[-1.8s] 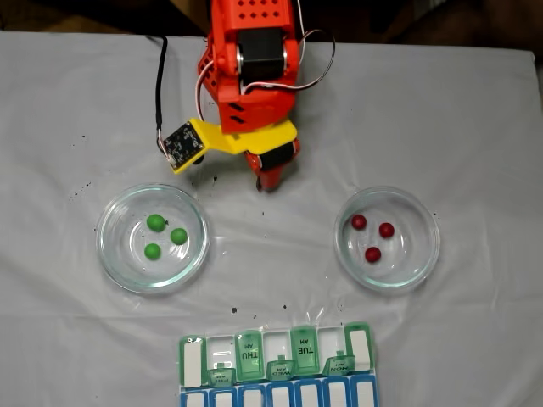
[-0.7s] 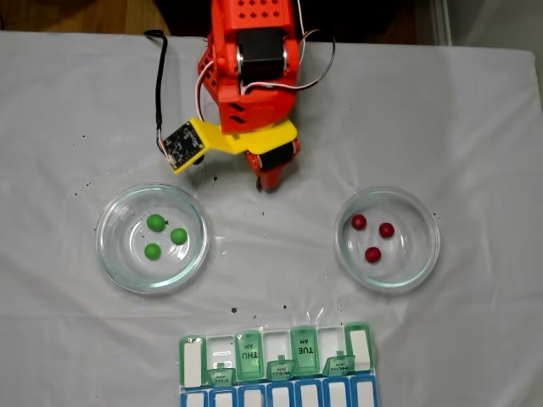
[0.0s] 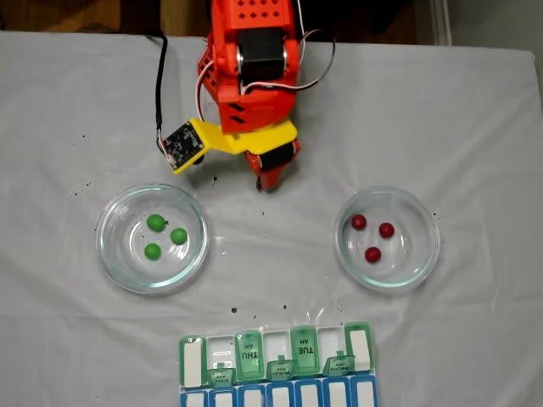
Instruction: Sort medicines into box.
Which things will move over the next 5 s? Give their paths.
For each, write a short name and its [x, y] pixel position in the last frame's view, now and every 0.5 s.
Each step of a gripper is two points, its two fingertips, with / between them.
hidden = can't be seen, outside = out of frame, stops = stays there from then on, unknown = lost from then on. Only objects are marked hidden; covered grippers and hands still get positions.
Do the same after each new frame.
gripper: [254, 174]/[255, 175] [254, 174]/[255, 175] [254, 174]/[255, 175] [254, 174]/[254, 175] [249, 174]/[249, 175] [249, 174]/[249, 175] [268, 178]/[268, 178] [317, 191]/[317, 191] [386, 197]/[386, 197] [412, 201]/[412, 201] [397, 227]/[397, 227]

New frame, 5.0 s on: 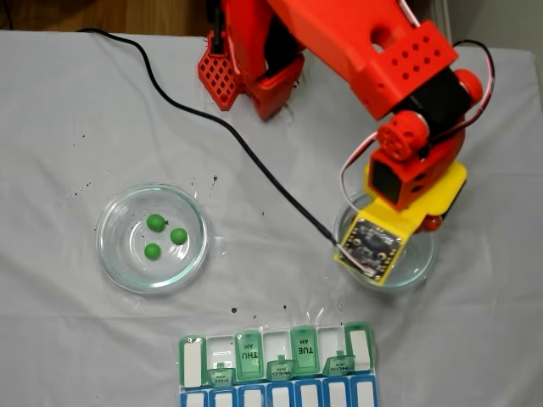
gripper: [396, 225]/[396, 225] [403, 233]/[406, 235] [390, 227]/[413, 244] [387, 225]/[405, 239] [380, 224]/[395, 238] [378, 219]/[391, 231] [370, 210]/[379, 220] [373, 206]/[382, 218] [373, 206]/[384, 221] [383, 203]/[399, 218] [383, 186]/[398, 199]

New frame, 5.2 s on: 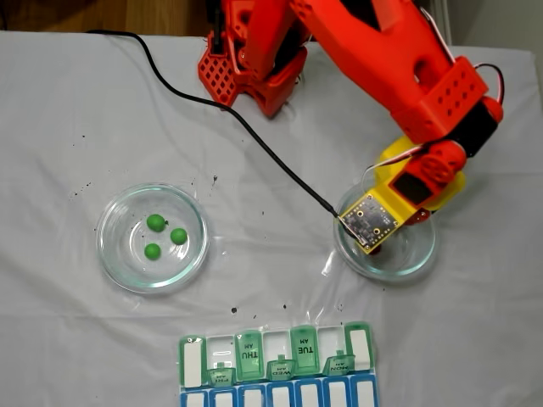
red pill ball: [373, 248] hidden hidden hidden [387, 227] hidden hidden hidden hidden hidden hidden
gripper: [376, 181]/[387, 192] [370, 183]/[380, 195] [375, 191]/[382, 198] [379, 203]/[385, 210] [375, 227]/[382, 234] [366, 263]/[373, 272] [330, 315]/[336, 325] [332, 331]/[338, 340] [330, 339]/[337, 348] [330, 329]/[354, 360] [366, 278]/[366, 278]

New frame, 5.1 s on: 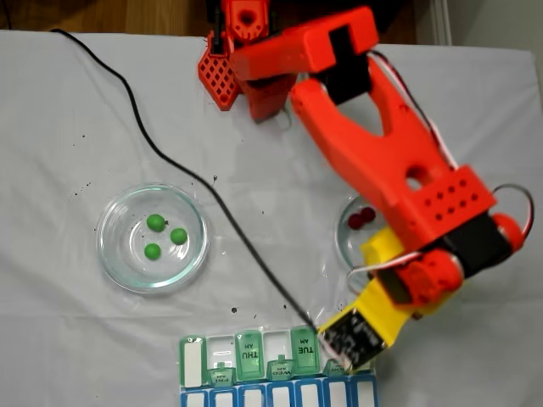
gripper: [373, 271]/[373, 271] [365, 195]/[374, 205] [363, 188]/[380, 210] [358, 195]/[374, 216] [373, 212]/[391, 234] [374, 210]/[391, 231] [360, 209]/[376, 231] [358, 201]/[370, 219] [362, 201]/[374, 220] [364, 202]/[374, 219] [368, 203]/[378, 220]

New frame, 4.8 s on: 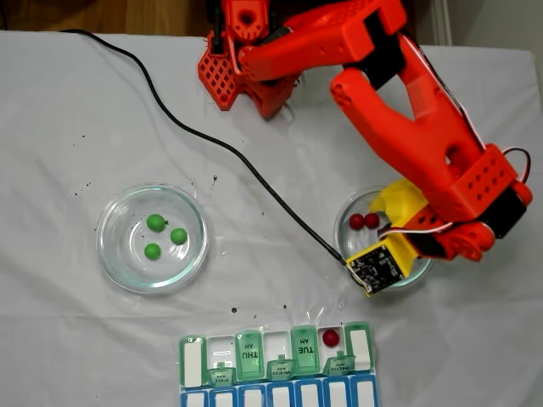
red pill ball: [356, 221] [356, 221] [356, 221] [356, 221] [356, 221] [356, 221] [354, 226] [353, 232] [354, 232] [355, 241] [349, 237]
gripper: [367, 202]/[377, 219] [369, 205]/[377, 220] [364, 206]/[373, 222] [361, 203]/[371, 219] [359, 203]/[370, 218] [359, 204]/[370, 218] [355, 207]/[364, 220] [357, 206]/[363, 214] [356, 207]/[360, 214] [368, 237]/[374, 246] [376, 262]/[383, 270]

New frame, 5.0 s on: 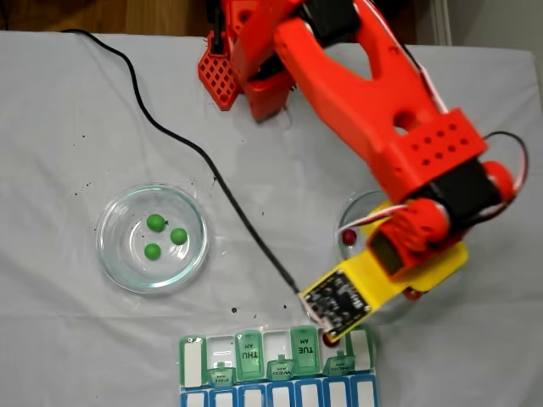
gripper: [376, 262]/[383, 270] [306, 307]/[313, 316] [268, 326]/[274, 335] [273, 346]/[279, 354] [279, 347]/[295, 369] [301, 314]/[304, 317] [377, 267]/[378, 267] [373, 229]/[375, 229] [357, 225]/[371, 227] [347, 226]/[361, 226] [342, 230]/[357, 230]

